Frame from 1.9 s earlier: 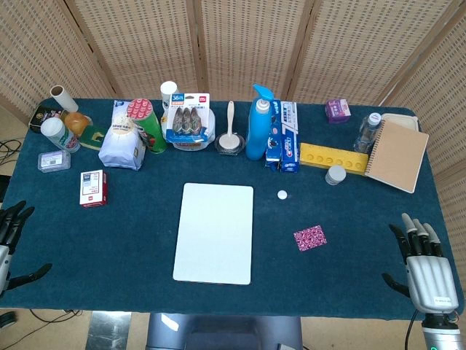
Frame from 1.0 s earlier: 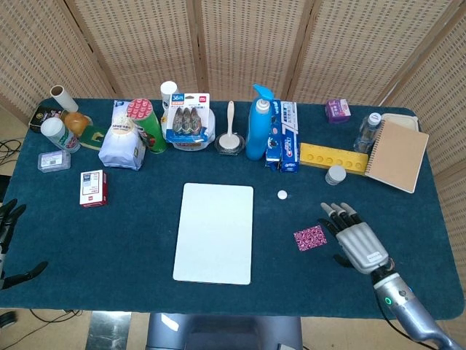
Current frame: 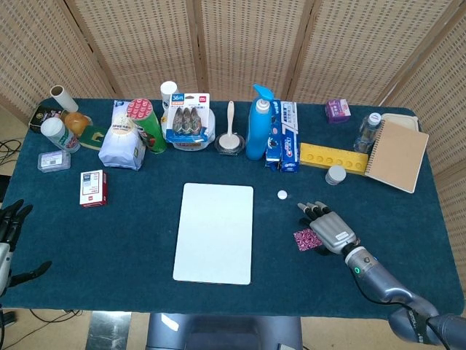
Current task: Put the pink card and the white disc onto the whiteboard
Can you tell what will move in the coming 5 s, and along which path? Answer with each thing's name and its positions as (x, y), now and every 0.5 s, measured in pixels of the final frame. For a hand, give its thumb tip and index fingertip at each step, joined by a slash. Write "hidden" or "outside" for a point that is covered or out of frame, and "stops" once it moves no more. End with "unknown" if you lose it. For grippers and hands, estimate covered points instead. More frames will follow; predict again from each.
pink patterned card: (310, 238) (310, 238) (310, 238) (309, 238) (290, 235) (248, 234) (223, 236) stops
right robot hand: (315, 249)/(300, 220) (316, 252)/(301, 223) (314, 249)/(300, 224) (312, 249)/(299, 224) (293, 246)/(282, 220) (252, 245)/(240, 219) (226, 248)/(210, 209) (264, 222)/(251, 179) (289, 204)/(287, 178) (283, 201)/(282, 177) (279, 197)/(279, 176)

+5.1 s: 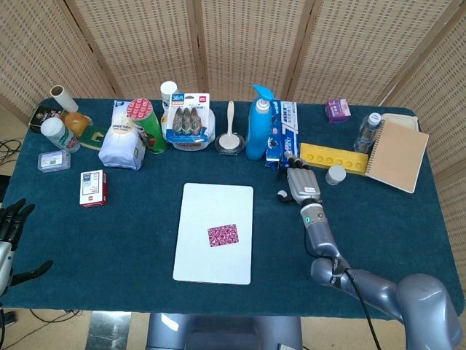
right robot hand: (278, 196)/(278, 176) (277, 198)/(277, 179) (280, 201)/(280, 184) (282, 201)/(281, 184) (282, 202)/(282, 186) (284, 203)/(283, 187) (283, 203)/(283, 189) (280, 206)/(280, 194) (280, 207)/(280, 194) (282, 206)/(282, 193) (285, 208)/(284, 195)

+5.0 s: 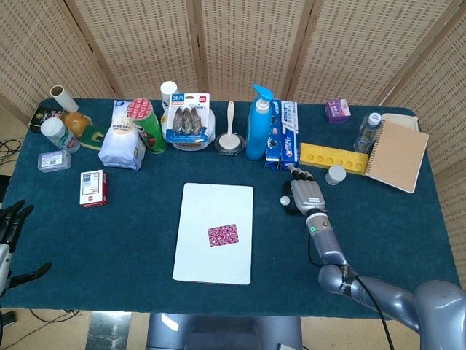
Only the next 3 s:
small white disc: (285, 201) (275, 203) (240, 234) (229, 237) (225, 236) stops
right robot hand: (285, 208)/(284, 195) (276, 209)/(274, 195) (242, 241)/(237, 227) (231, 244)/(226, 230) (227, 243)/(222, 226) (233, 238)/(225, 216) (245, 234)/(235, 209)

